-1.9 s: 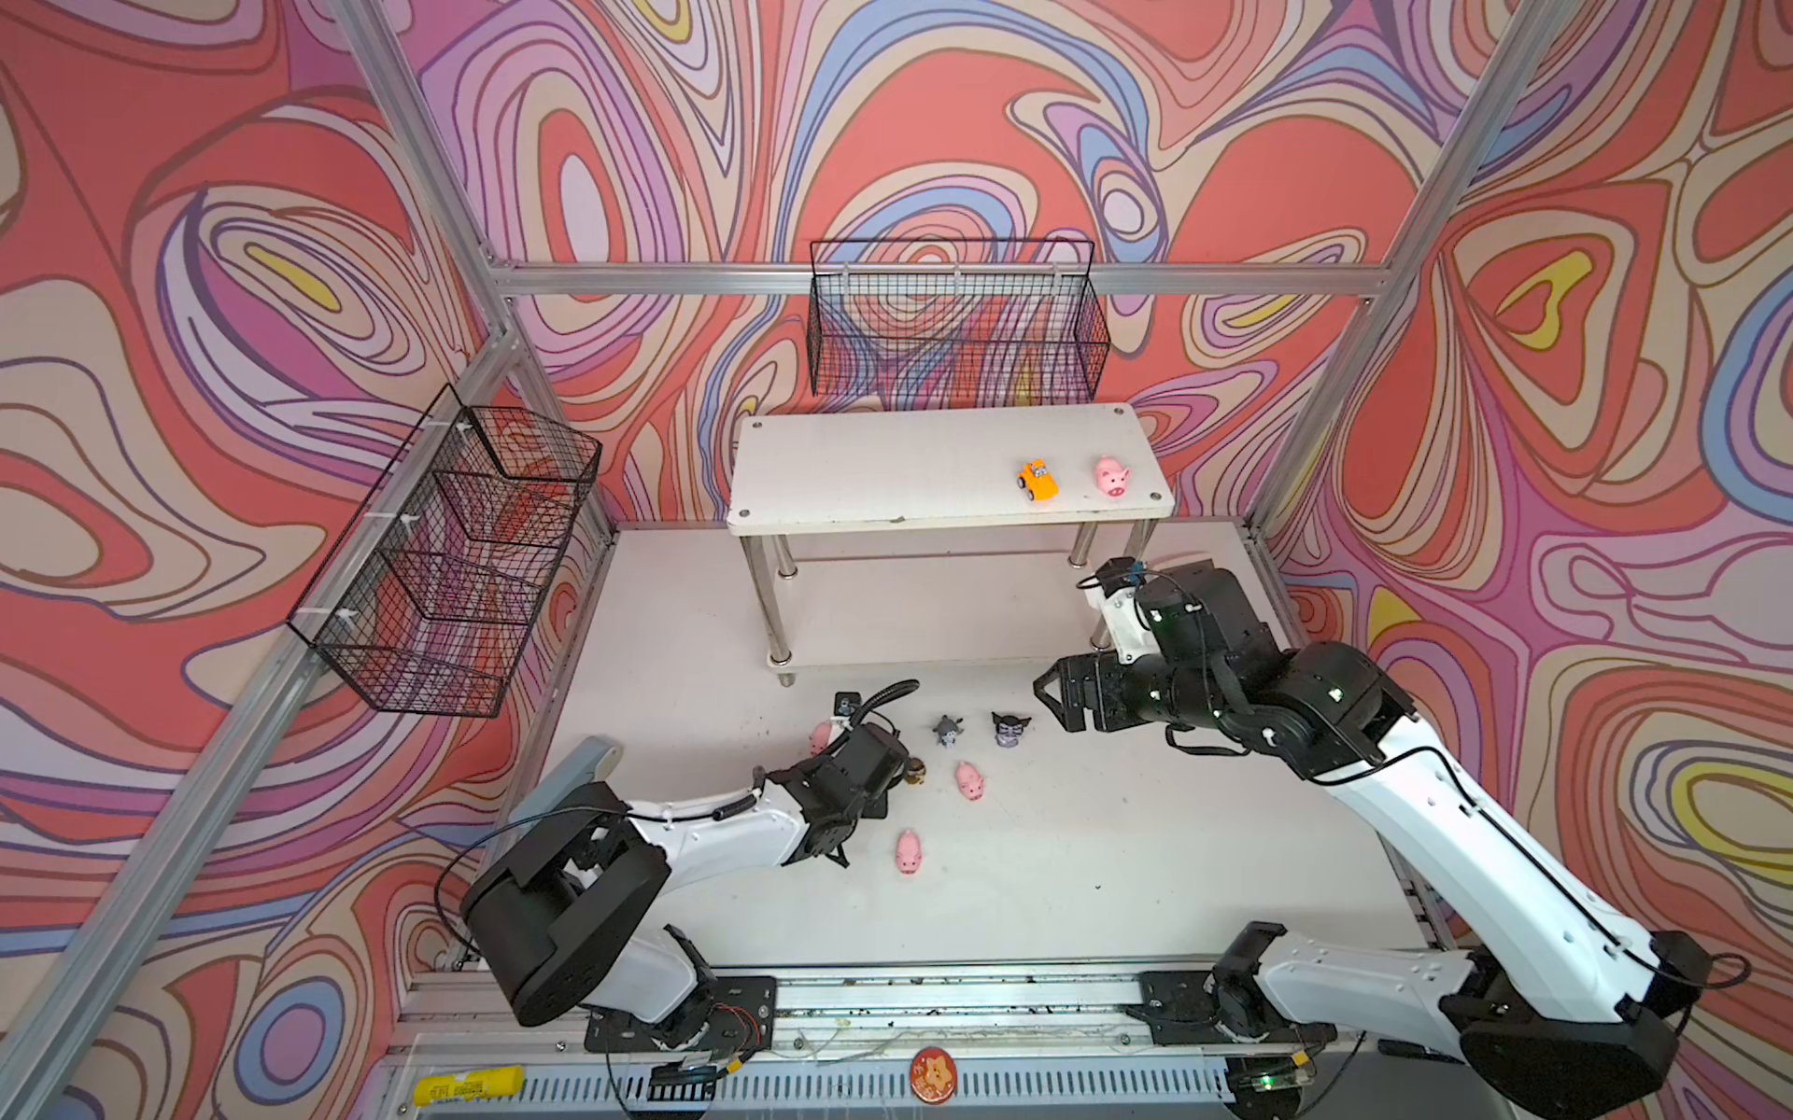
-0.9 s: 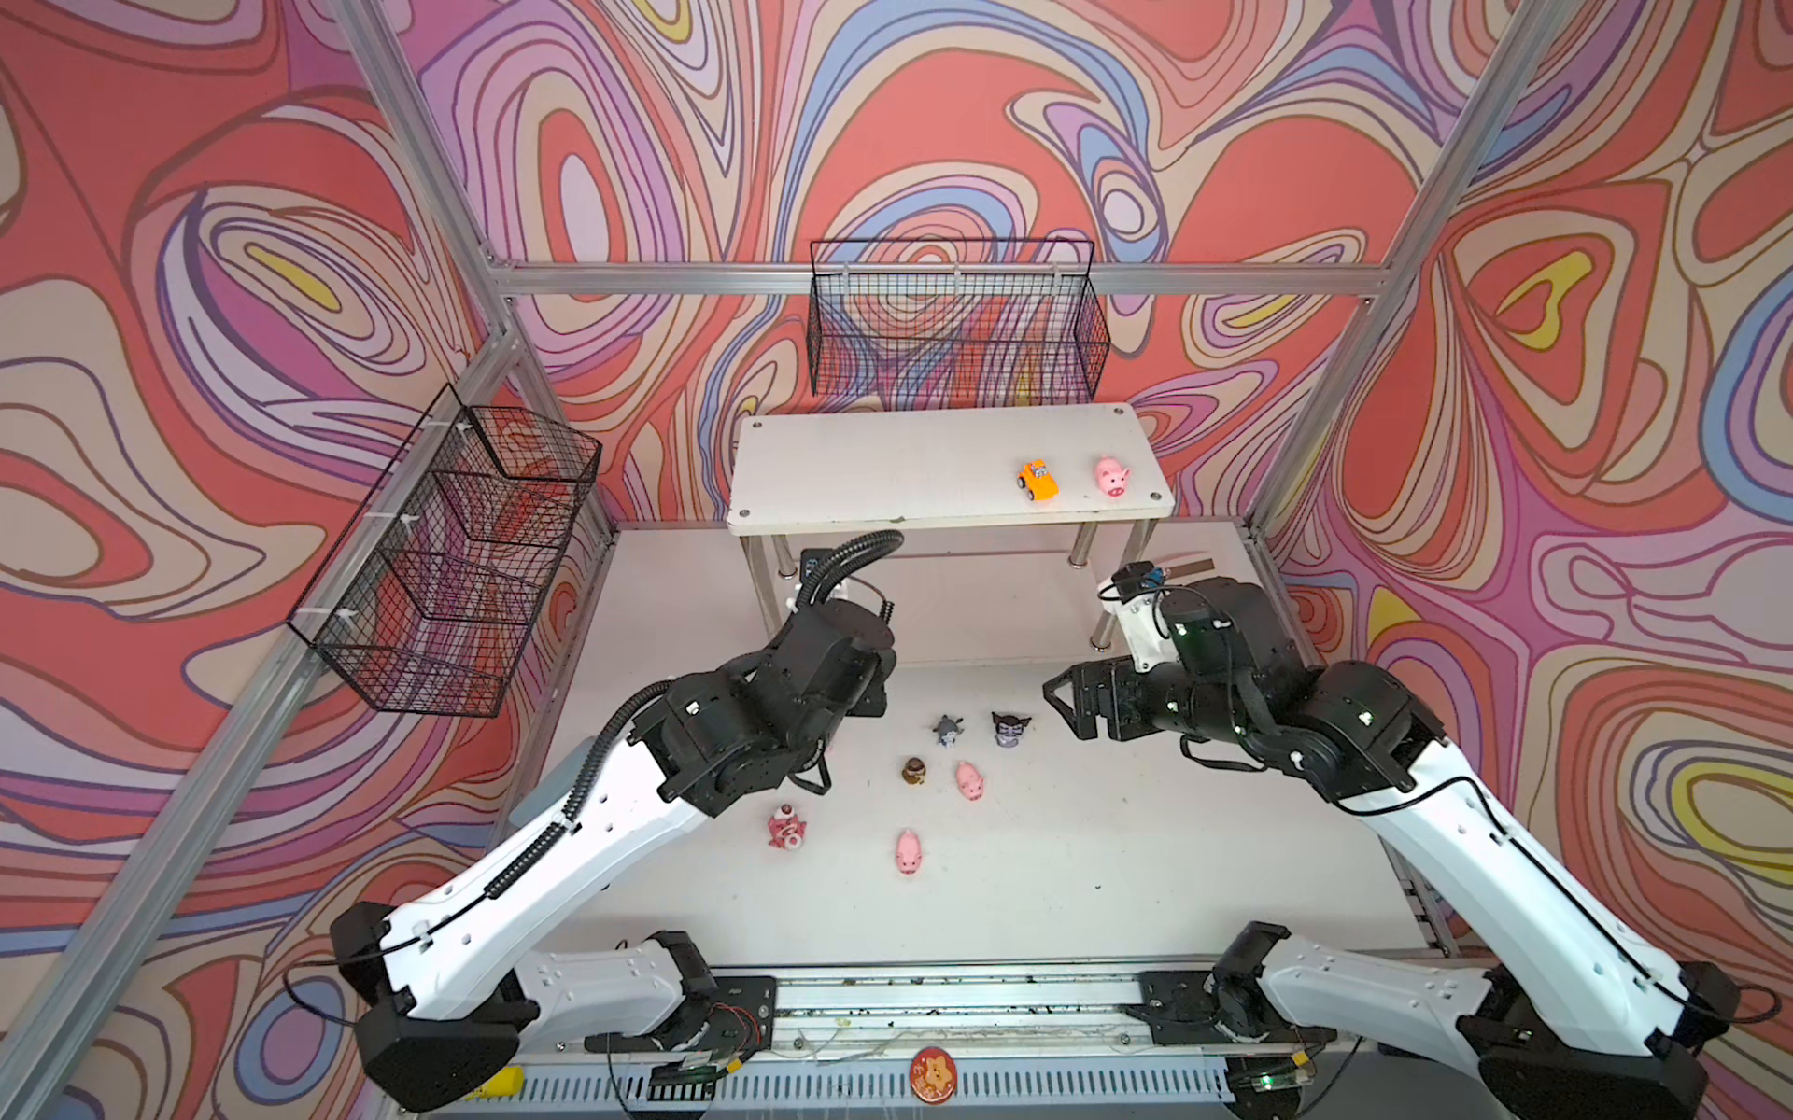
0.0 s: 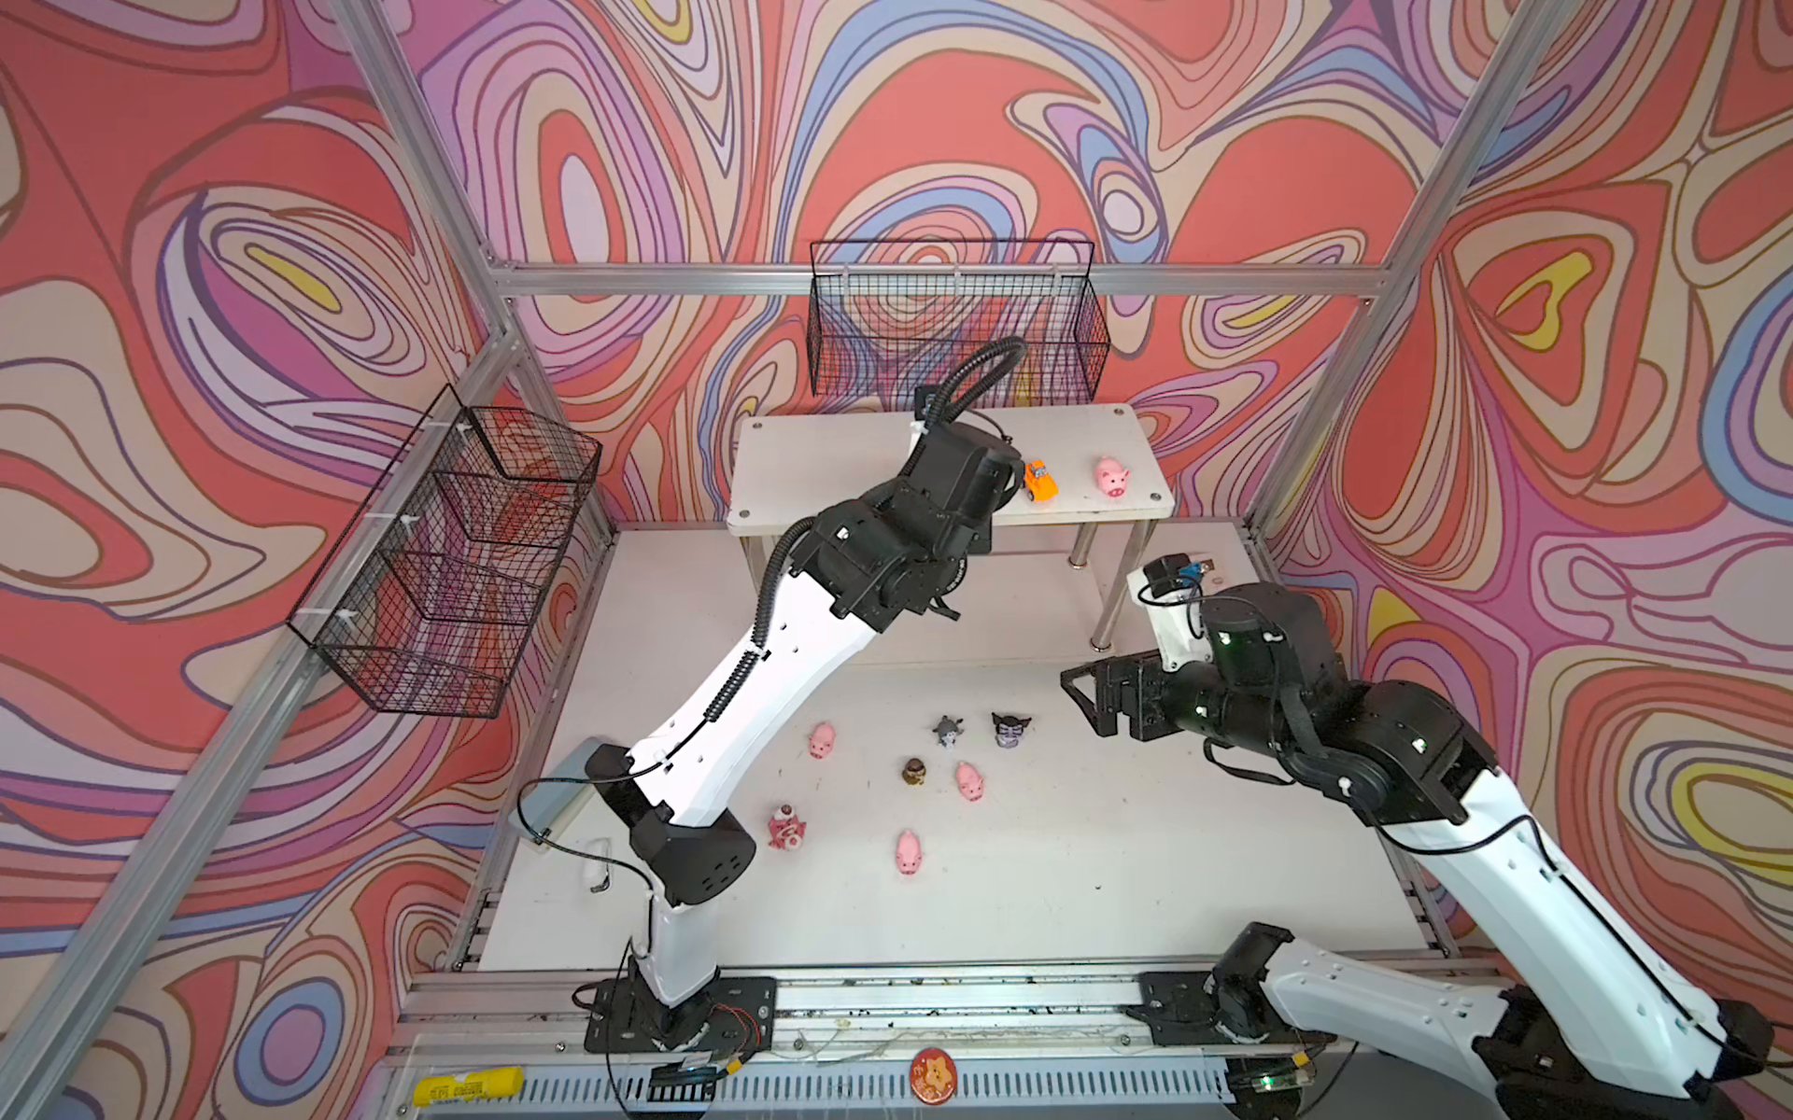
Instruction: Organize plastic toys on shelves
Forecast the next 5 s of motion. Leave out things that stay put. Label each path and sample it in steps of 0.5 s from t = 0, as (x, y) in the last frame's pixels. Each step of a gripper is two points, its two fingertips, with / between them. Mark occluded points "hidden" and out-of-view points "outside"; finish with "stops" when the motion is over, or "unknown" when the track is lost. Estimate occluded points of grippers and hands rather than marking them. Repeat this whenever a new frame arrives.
robot's left gripper: (928, 490)/(954, 490) (932, 483)/(956, 483) (945, 490)/(970, 490) (936, 489)/(983, 489) (918, 488)/(982, 489) (830, 543)/(912, 545) (759, 666)/(838, 664) (766, 725)/(833, 721) (792, 732)/(844, 730) stops
robot's right gripper: (1063, 678)/(1132, 663) (1075, 651)/(1151, 640) (1079, 646)/(1156, 636) (1075, 645)/(1152, 635) (1076, 645)/(1153, 634) (1049, 649)/(1123, 638) (1011, 664)/(1077, 656) (992, 684)/(1057, 676) (987, 681)/(1055, 670) (988, 677)/(1055, 663) (963, 702)/(1024, 686)

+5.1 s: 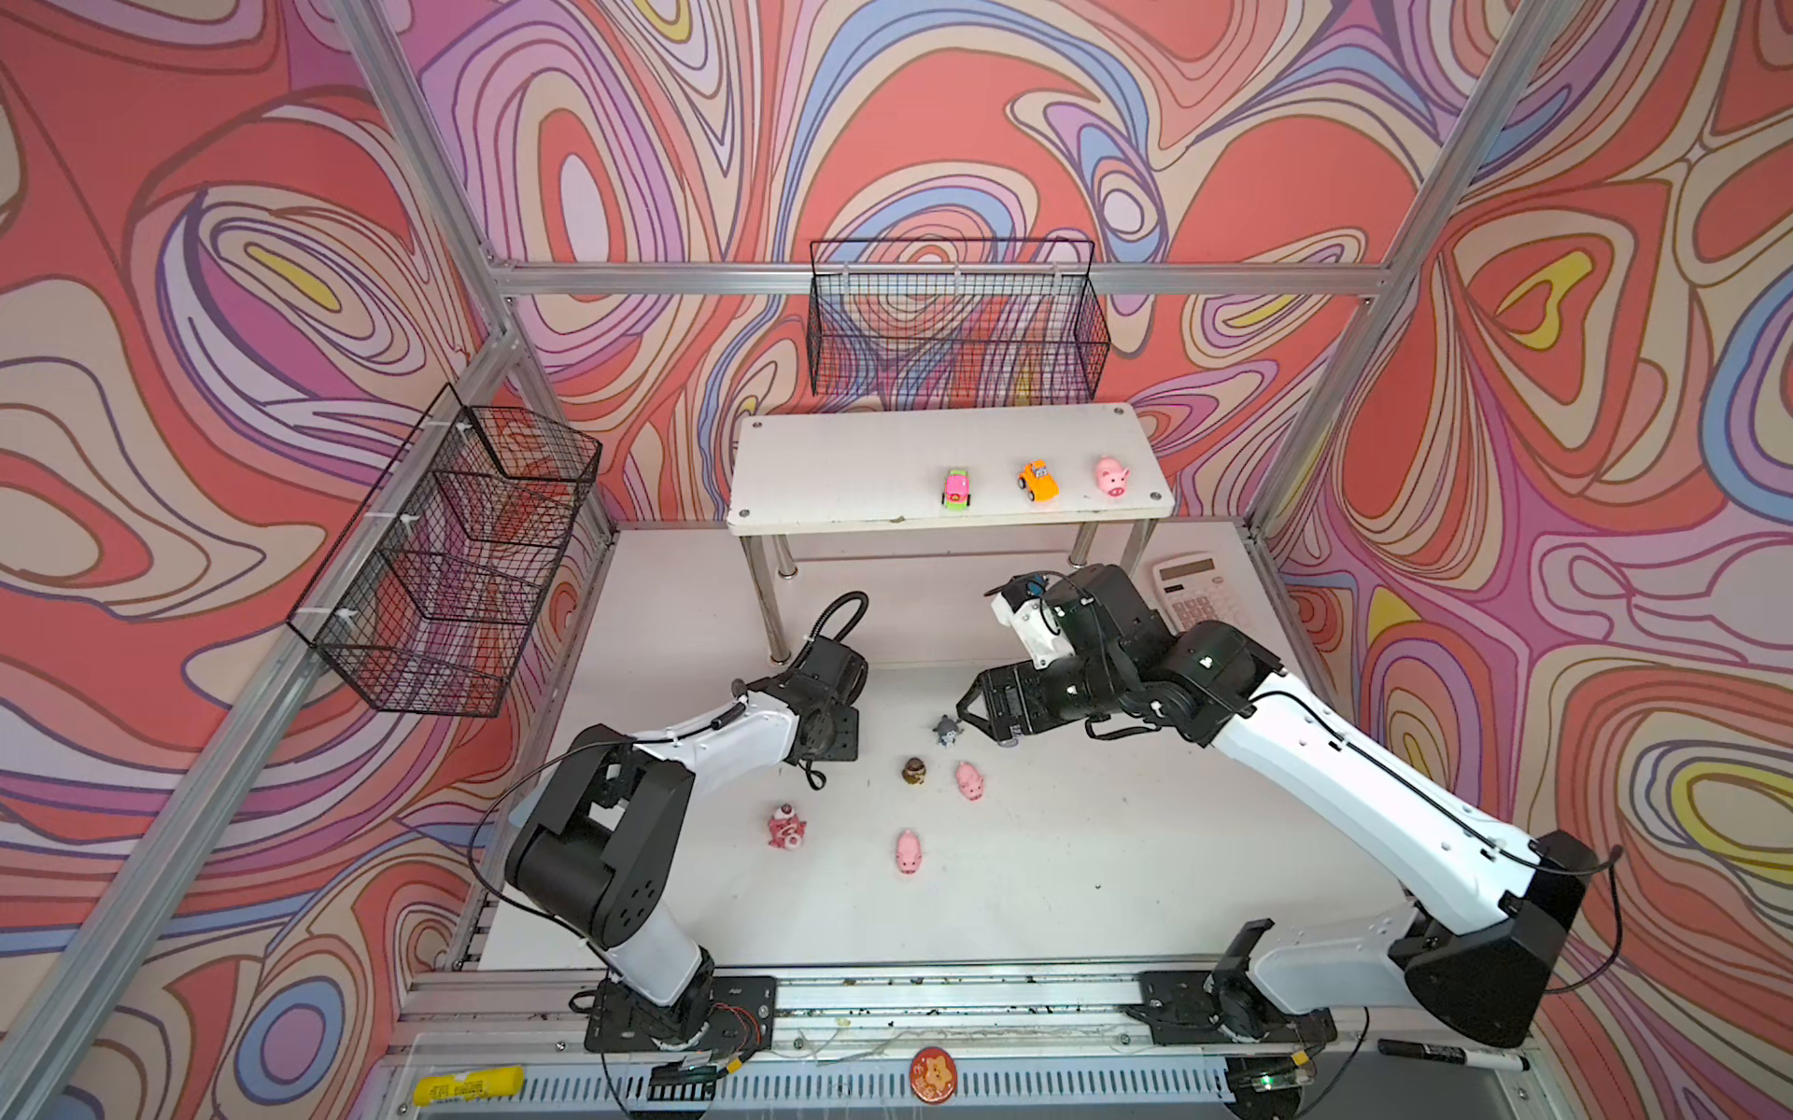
robot's left gripper: (803, 739)/(846, 739) (810, 739)/(838, 739) (815, 741)/(833, 741) (811, 723)/(829, 723) (788, 703)/(809, 702) (773, 630)/(796, 629) (798, 540)/(822, 539) (852, 488)/(875, 487) (868, 487)/(891, 486) stops
robot's right gripper: (960, 711)/(1020, 694) (958, 714)/(1017, 698) (961, 714)/(1021, 697) (963, 713)/(1022, 697) (963, 710)/(1022, 693) (970, 704)/(1027, 686) (974, 690)/(1030, 671) (966, 637)/(1022, 614) (985, 629)/(1046, 605) (1002, 633)/(1065, 608) (1008, 638)/(1072, 613)

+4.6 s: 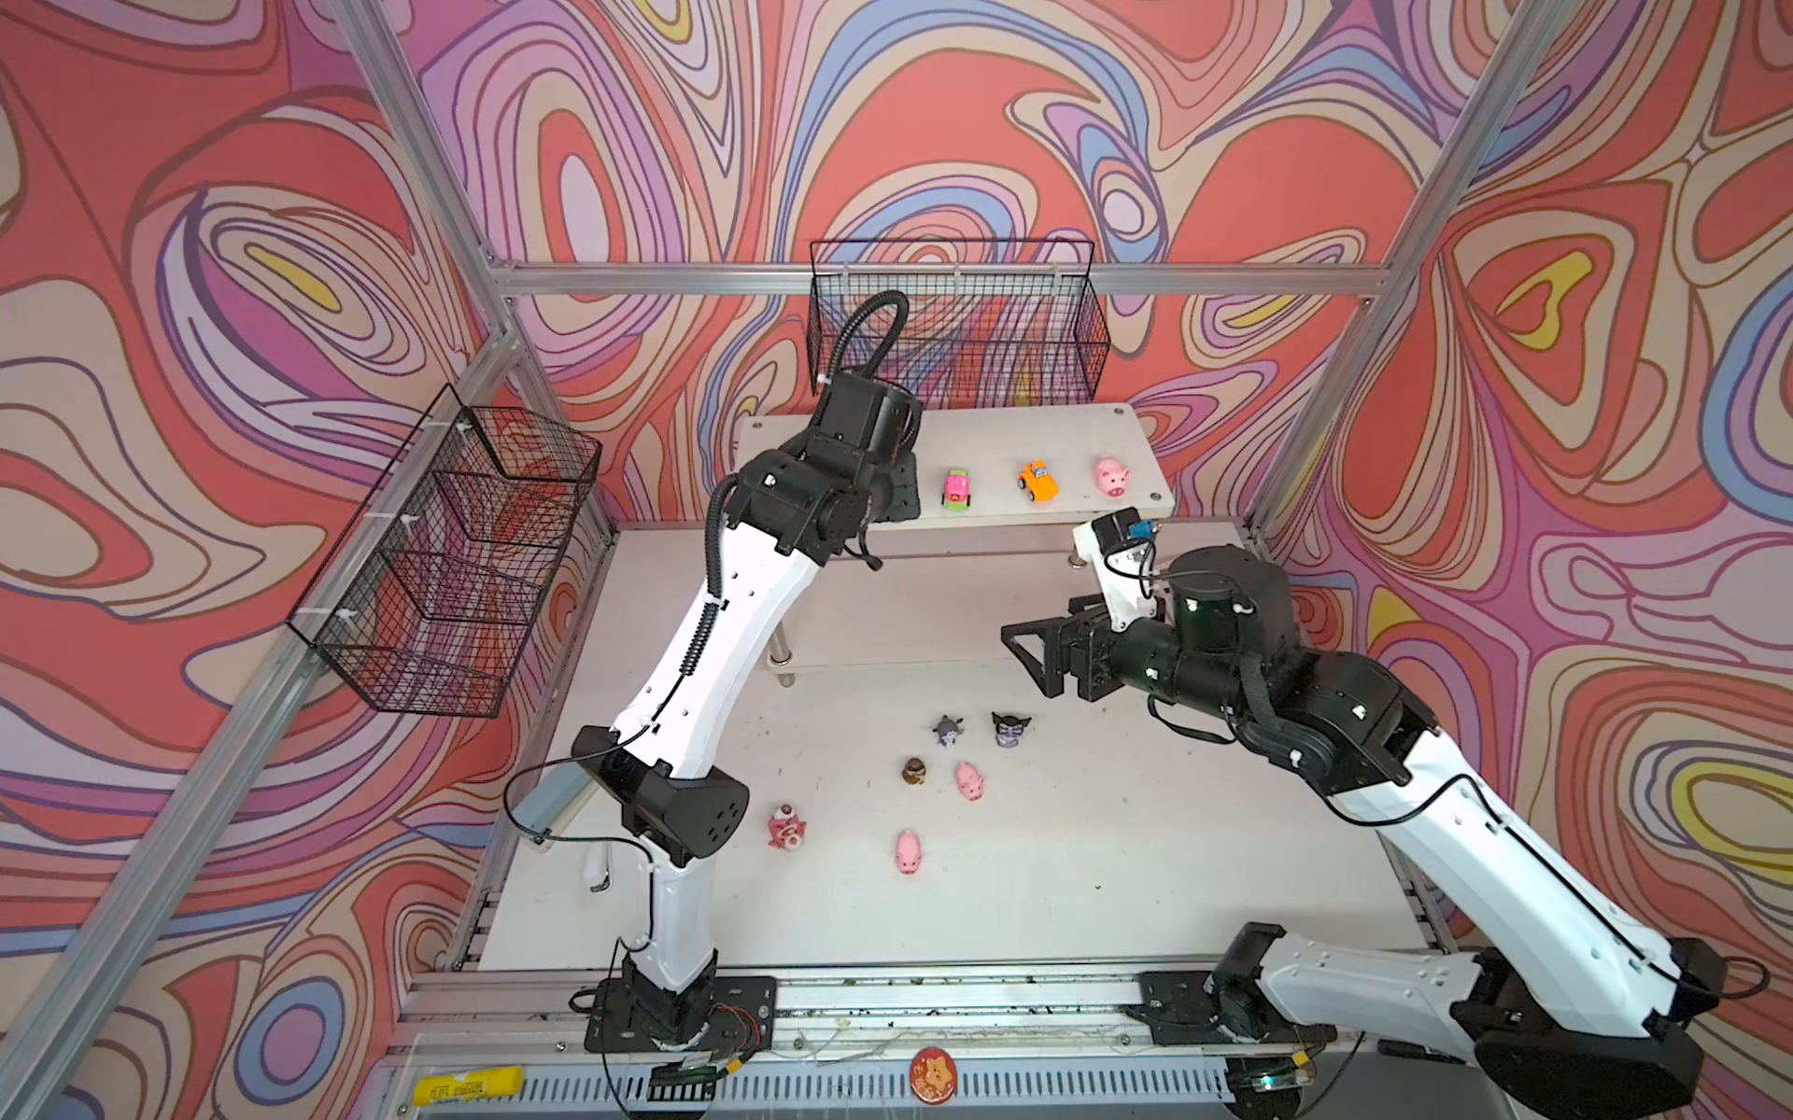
robot's left gripper: (872, 482)/(899, 480) (871, 482)/(900, 479) (869, 482)/(900, 479) (867, 483)/(900, 479) (876, 492)/(908, 489) (853, 493)/(906, 489) (808, 511)/(872, 507) (722, 672)/(784, 659) (775, 766)/(832, 757) (831, 800)/(886, 798) (855, 836)/(909, 835)
robot's right gripper: (1004, 633)/(1067, 608) (1010, 638)/(1074, 614) (1019, 637)/(1085, 613) (1022, 635)/(1088, 612) (1022, 634)/(1089, 611) (1026, 638)/(1092, 615) (1023, 645)/(1091, 624) (1008, 651)/(1075, 638) (1016, 675)/(1084, 665) (1040, 686)/(1110, 677) (1051, 690)/(1122, 682)

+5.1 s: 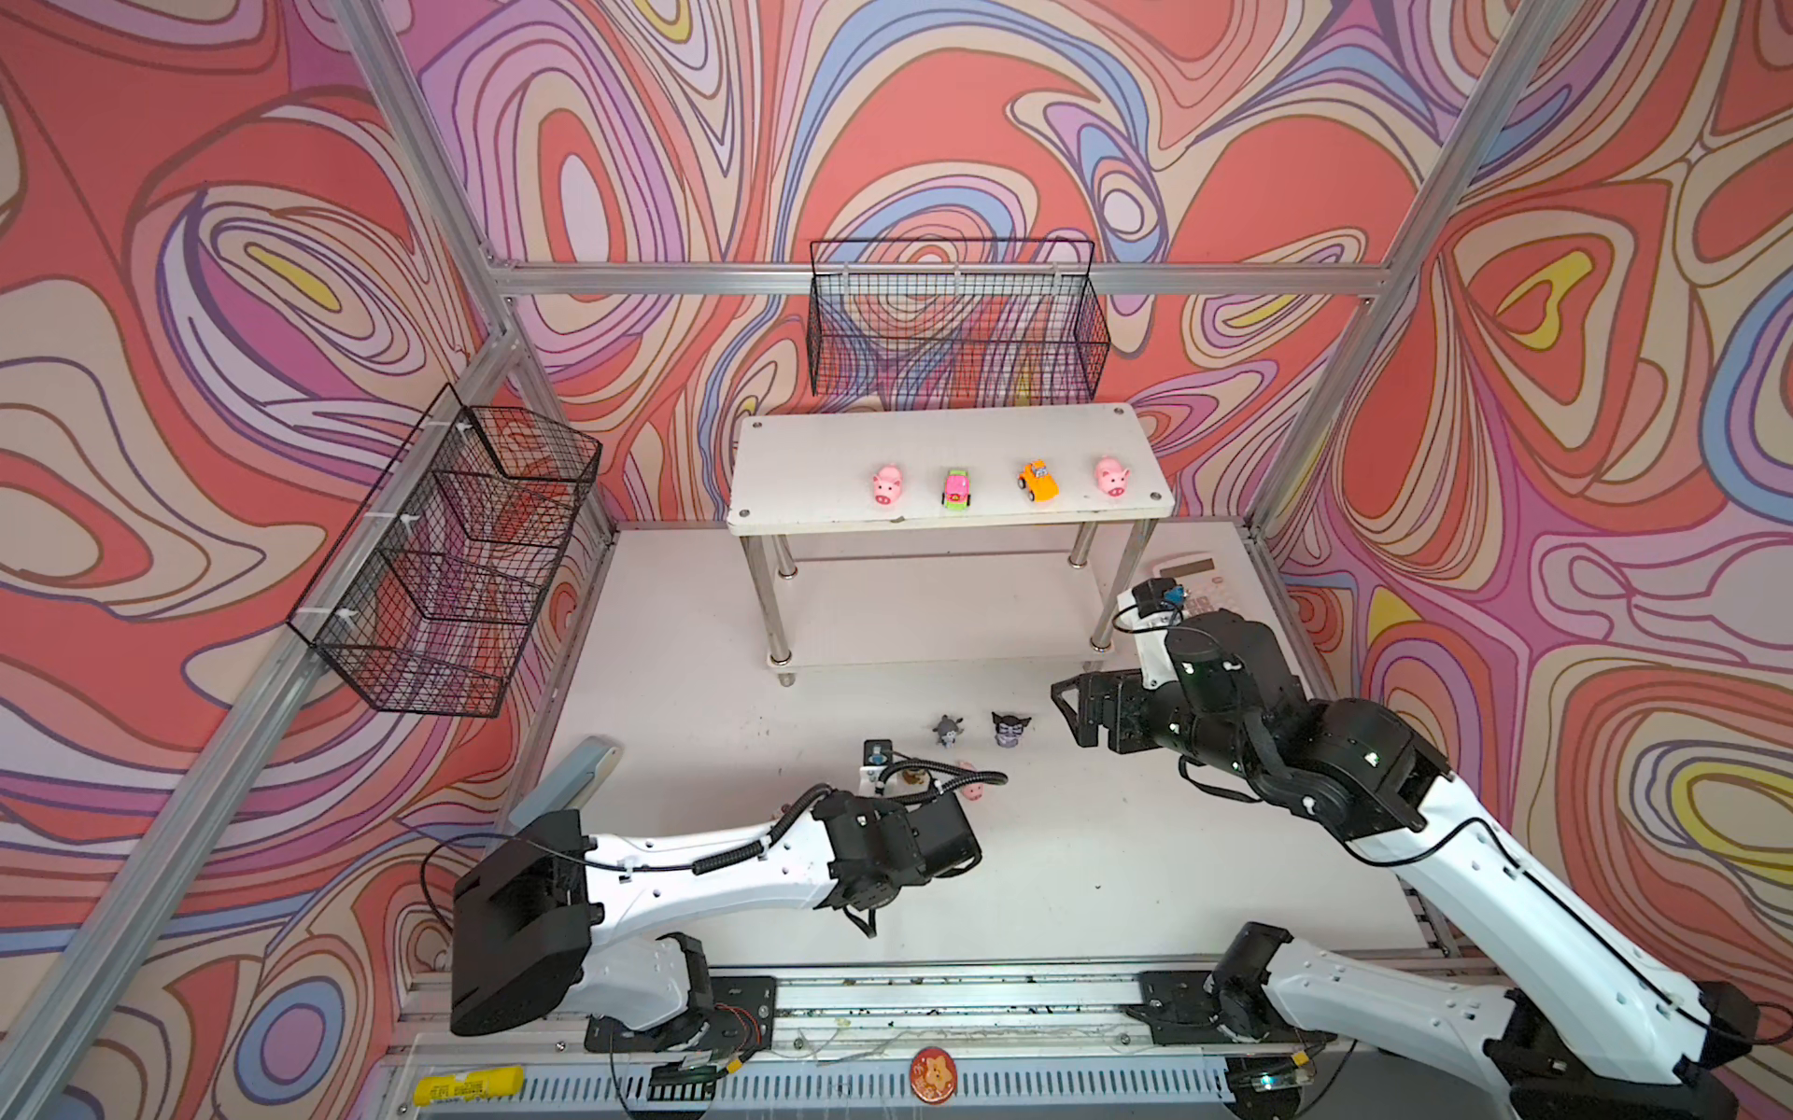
robot's left gripper: (858, 838)/(911, 838) (878, 813)/(933, 813) (867, 833)/(920, 832) (880, 851)/(930, 851) (889, 855)/(922, 855) (890, 841)/(915, 842) (867, 789)/(895, 790) (816, 685)/(848, 683) (793, 553)/(825, 549) (790, 488)/(822, 484) (788, 489)/(817, 486)
robot's right gripper: (1054, 691)/(1124, 683) (1063, 692)/(1135, 684) (1060, 693)/(1132, 684) (1064, 694)/(1135, 686) (1065, 694)/(1138, 685) (1065, 694)/(1138, 685) (1063, 693)/(1134, 685) (1056, 688)/(1127, 678) (1035, 648)/(1105, 638) (996, 609)/(1062, 591) (996, 598)/(1063, 577)

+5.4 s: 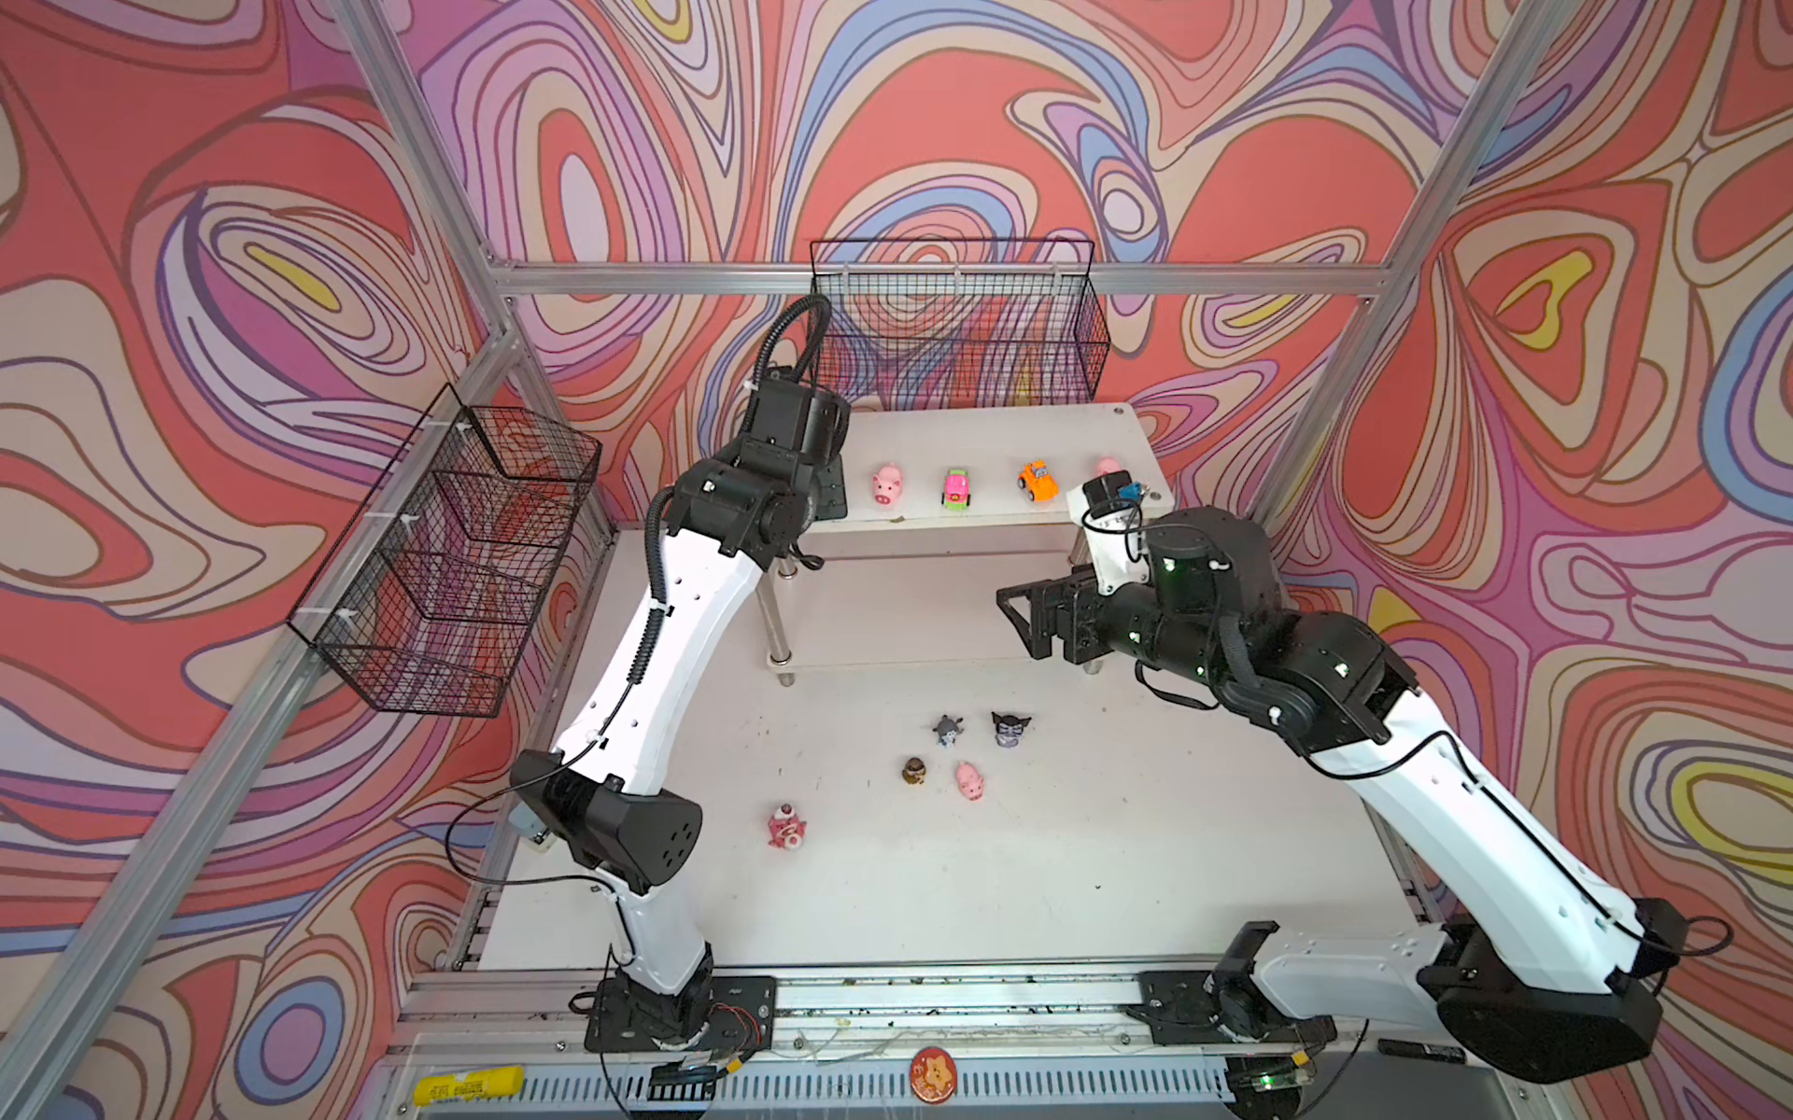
robot's left gripper: (790, 481)/(816, 479) (788, 483)/(811, 481) (793, 474)/(815, 473) (794, 467)/(820, 467) (784, 473)/(824, 473) (760, 446)/(813, 444) (699, 529)/(761, 521) (756, 688)/(811, 681) (805, 720)/(877, 716) (824, 734)/(895, 735) (827, 745)/(899, 749)
robot's right gripper: (999, 597)/(1069, 576) (998, 591)/(1069, 571) (1000, 591)/(1071, 571) (994, 587)/(1066, 568) (995, 586)/(1066, 567) (996, 586)/(1068, 567) (1062, 585)/(1142, 575) (1069, 681)/(1144, 678) (1049, 710)/(1115, 710) (1012, 720)/(1077, 725) (989, 714)/(1051, 720)

